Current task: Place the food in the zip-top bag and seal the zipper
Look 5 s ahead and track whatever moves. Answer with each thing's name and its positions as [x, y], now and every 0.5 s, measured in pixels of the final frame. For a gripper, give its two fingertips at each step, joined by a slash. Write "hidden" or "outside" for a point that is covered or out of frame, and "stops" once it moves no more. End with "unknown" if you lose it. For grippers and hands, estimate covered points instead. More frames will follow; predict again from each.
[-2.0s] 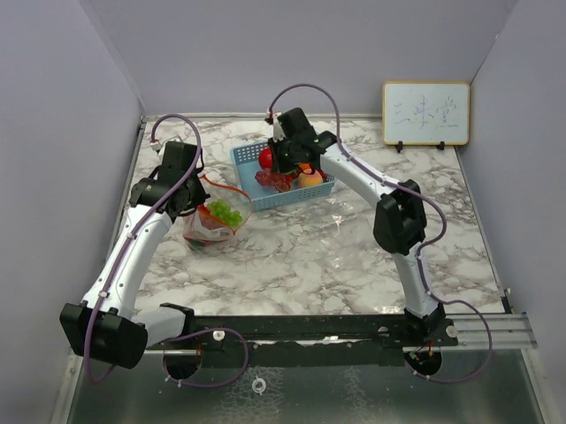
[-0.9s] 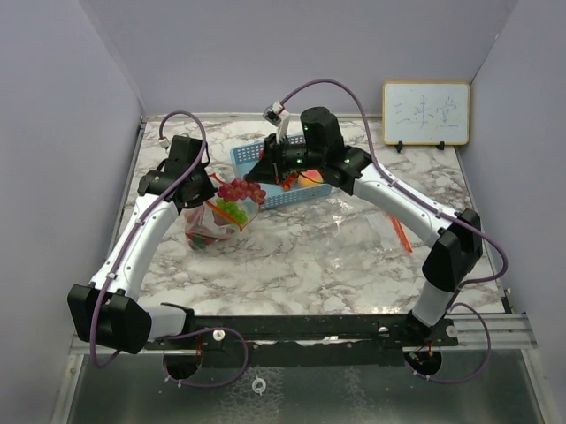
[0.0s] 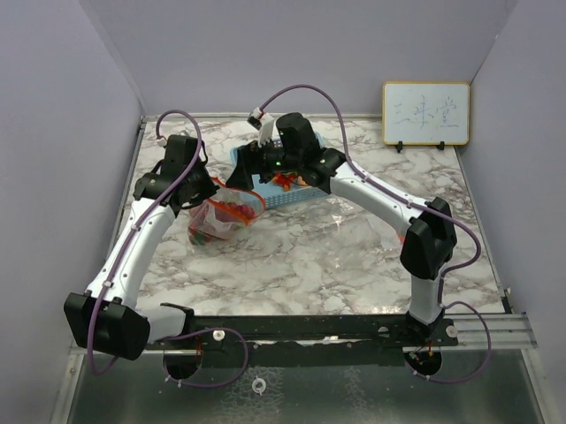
bunch of red grapes: [241, 211] [240, 212] [239, 213] [241, 215] [243, 216] [266, 247] [283, 296] stops
clear zip-top bag with fruit: [223, 215] [225, 215] [226, 216] [228, 211] [230, 205] [261, 222] [283, 260] stops
blue fruit basket: [282, 172] [282, 172] [282, 172] [282, 172] [282, 172] [303, 160] [316, 152] stops
robot's left gripper: [214, 190]/[214, 190] [216, 193]/[216, 193] [218, 198]/[218, 198] [221, 197]/[221, 197] [192, 193]/[224, 187] [184, 147]/[218, 153] [234, 157]/[245, 170] [223, 153]/[242, 167] [222, 148]/[244, 161] [225, 150]/[246, 162] [226, 153]/[248, 168]
robot's right gripper: [227, 184]/[245, 172] [219, 168]/[238, 159] [213, 180]/[228, 176] [213, 187]/[216, 186] [238, 162]/[239, 162] [254, 164]/[254, 164] [272, 166]/[271, 165] [285, 212]/[297, 202] [297, 260]/[314, 253] [288, 271]/[299, 267] [286, 254]/[287, 254]

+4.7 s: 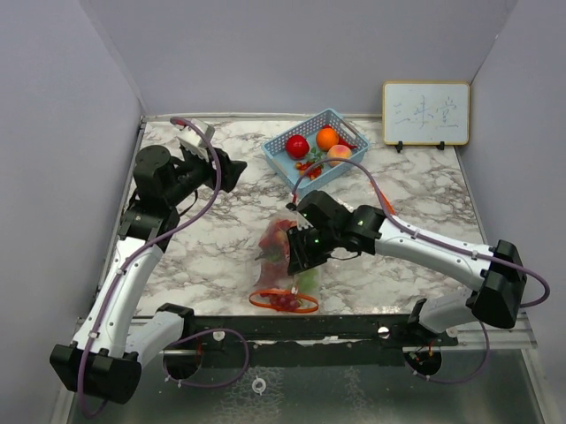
bunch of red grapes: [284, 299] [279, 299] [277, 299] [277, 299] [277, 299] [277, 299] [277, 299] [277, 299] [282, 293] [301, 263] [320, 235]
clear zip-top bag with fruit: [285, 262] [281, 264] [280, 264] [280, 264] [280, 264] [280, 264] [281, 264] [282, 264] [287, 259] [307, 233] [320, 208]
robot's left gripper: [225, 150]/[246, 162] [231, 153]/[251, 172] [245, 167]/[260, 191] [277, 216]/[287, 233] [278, 239]/[293, 249] [287, 260]/[302, 268] [283, 251]/[299, 257] [284, 269]/[300, 275] [297, 269]/[297, 269] [322, 216]/[322, 216] [326, 190]/[326, 190]
robot's right gripper: [289, 272]/[296, 269] [276, 233]/[277, 232] [291, 224]/[312, 207] [339, 202]/[369, 197] [347, 207]/[377, 204] [356, 213]/[386, 212] [358, 214]/[389, 213] [360, 216]/[390, 214] [361, 217]/[391, 215] [359, 213]/[377, 201] [345, 203]/[358, 188]

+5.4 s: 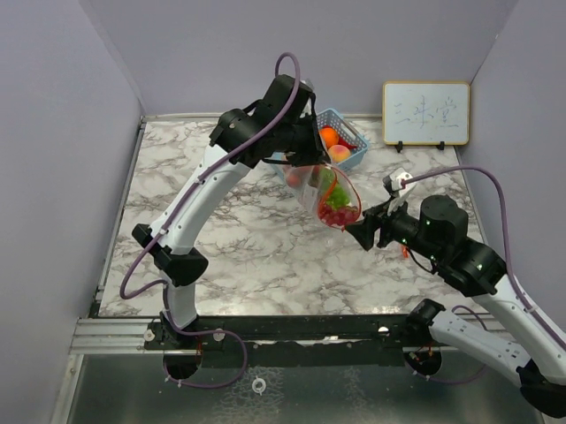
bunch of red grapes: [337, 214] [351, 191] [350, 177] [342, 158] [316, 153] [288, 161] hidden [264, 154] [264, 157] [264, 161] [264, 161]
clear zip-top bag with fruit: [322, 191] [318, 168] [315, 158] [310, 157] [297, 170] [258, 163] [239, 145] [255, 141] [259, 144] [258, 151] [260, 152]
robot's left gripper: [329, 161]/[329, 161] [335, 131]/[335, 131] [329, 121]/[329, 121] [308, 111]/[308, 111] [283, 135]/[283, 135] [249, 152]/[249, 152] [260, 143]/[260, 143] [268, 127]/[268, 127] [269, 113]/[269, 113] stops
robot's right gripper: [347, 223]/[364, 211] [348, 210]/[367, 211] [341, 192]/[359, 192] [344, 171]/[346, 170] [349, 139]/[351, 138] [345, 165]/[347, 164] [324, 201]/[339, 185] [311, 187]/[322, 179] [309, 177]/[322, 164] [297, 180]/[307, 164] [298, 176]/[305, 165]

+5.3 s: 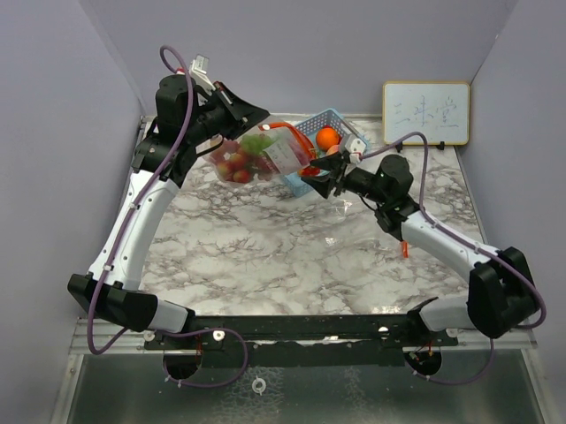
bunch of red grapes: [264, 162] [264, 163] [264, 163] [272, 186] [281, 208] [280, 204] [276, 202] [269, 200] [263, 200] stops
clear zip-top bag with fruit: [261, 152] [264, 151] [263, 152] [273, 183] [285, 212] [288, 211] [288, 209] [284, 205] [280, 202] stops
robot's left gripper: [268, 112]/[268, 112] [269, 112]/[269, 112] [268, 113]/[268, 113] [264, 153]/[264, 153] [269, 180]/[269, 180] [274, 186]/[274, 186] [282, 175]/[282, 175] stops
robot's right gripper: [302, 176]/[310, 162] [303, 170]/[311, 152] [299, 167]/[301, 163] [311, 138]/[311, 137] [309, 202]/[309, 200] [316, 220]/[317, 217] [299, 179]/[304, 165] [282, 175]/[283, 161] [277, 192]/[278, 178] [278, 176]/[281, 164] [273, 183]/[276, 169]

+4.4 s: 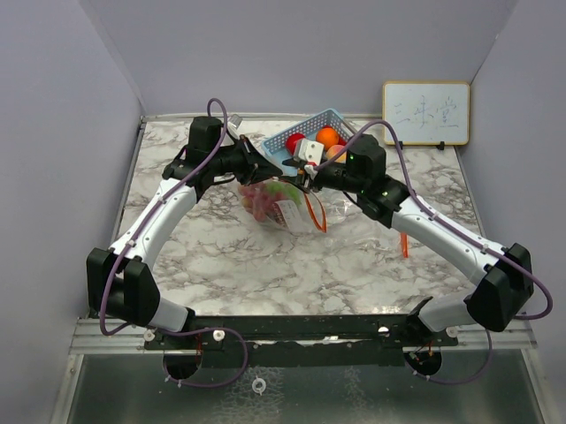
bunch of red grapes: [262, 201] [262, 201] [261, 199] [261, 196] [259, 193] [254, 186] [244, 179] [235, 184] [243, 200] stops
clear zip-top bag with fruit: [279, 202] [279, 202] [278, 198] [277, 194] [275, 190] [270, 185] [259, 177] [249, 181] [256, 197] stops
empty clear zip-top bag: [363, 218] [363, 218] [363, 218] [363, 218] [363, 218] [363, 218] [363, 218] [363, 218] [360, 217] [357, 207] [349, 173]
robot's left gripper: [282, 172]/[282, 172] [282, 172]/[282, 172] [282, 172]/[282, 172] [283, 164]/[283, 164] [271, 156]/[271, 156] [260, 144]/[260, 144] [254, 138]/[254, 138] [236, 149]/[252, 132] [227, 152]/[248, 139] [233, 129]/[245, 120] [311, 129]/[320, 123]
robot's right gripper: [278, 176]/[281, 164] [274, 183]/[276, 169] [273, 177]/[273, 174] [286, 173]/[287, 170] [303, 175]/[305, 172] [319, 203]/[320, 200] [316, 199]/[339, 177] [374, 182]/[407, 184] [389, 222]/[414, 233] [390, 221]/[391, 221] [365, 165]/[366, 165]

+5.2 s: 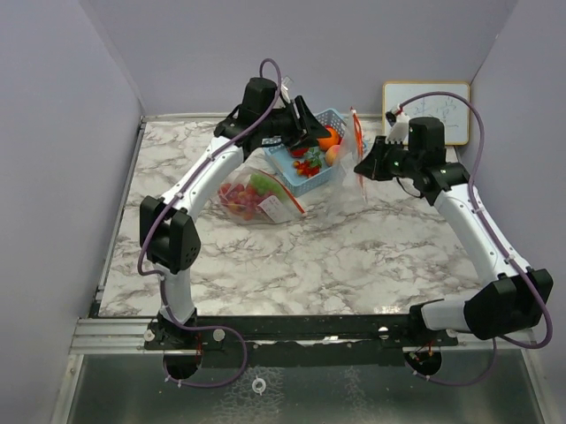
empty clear zip-top bag: [344, 171] [338, 176] [339, 180] [340, 184] [336, 182] [338, 180] [340, 182] [340, 183] [337, 184] [333, 186] [337, 178]
robot's left gripper: [321, 142]/[330, 134] [341, 145]/[351, 138] [345, 141]/[345, 141] [342, 147]/[342, 147] [342, 150]/[342, 150] [341, 149]/[341, 149] [341, 151]/[341, 151] [341, 153]/[341, 153] [341, 153]/[341, 153] [338, 155]/[338, 155] [314, 139]/[314, 139]
robot's right gripper: [356, 168]/[358, 168] [344, 173]/[346, 173] [343, 172]/[344, 172] [345, 153]/[359, 150] [350, 150]/[366, 150] [341, 151]/[353, 152] [343, 143]/[355, 144] [341, 136]/[352, 138] [341, 145]/[348, 146] [348, 154]/[349, 155] [364, 146]/[366, 146]

